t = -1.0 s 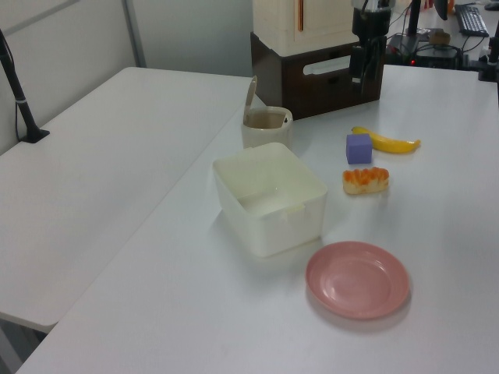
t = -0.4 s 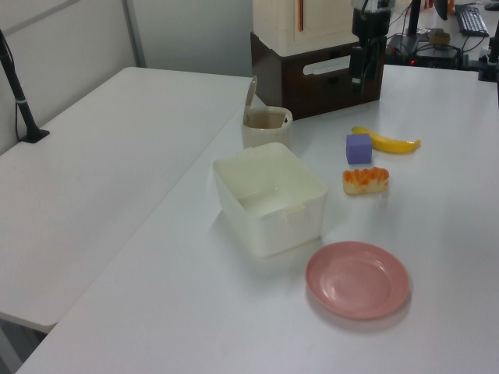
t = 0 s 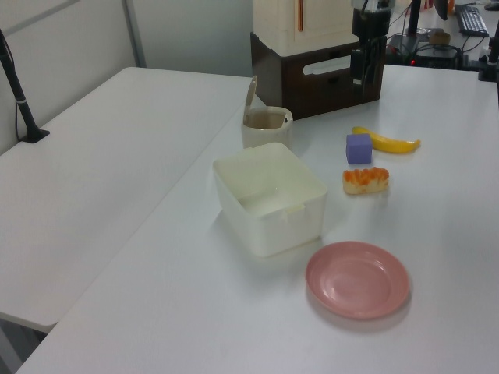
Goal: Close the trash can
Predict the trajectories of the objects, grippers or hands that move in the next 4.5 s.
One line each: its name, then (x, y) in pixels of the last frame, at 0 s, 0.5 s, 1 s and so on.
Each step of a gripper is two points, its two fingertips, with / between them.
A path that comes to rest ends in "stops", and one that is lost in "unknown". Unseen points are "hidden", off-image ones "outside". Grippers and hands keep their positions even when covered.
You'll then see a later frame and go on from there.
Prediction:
beige trash can lid: (250, 98) (250, 98) (250, 98) (250, 98) (254, 102) (262, 112) (267, 118) stops
gripper: (368, 83)/(357, 93) (339, 85)/(338, 85) (283, 60)/(283, 60) (243, 56)/(243, 56) (244, 80)/(244, 80) (267, 103)/(267, 103) (275, 118)/(275, 118) (274, 104)/(273, 104) (313, 91)/(310, 94) (372, 70)/(362, 83)

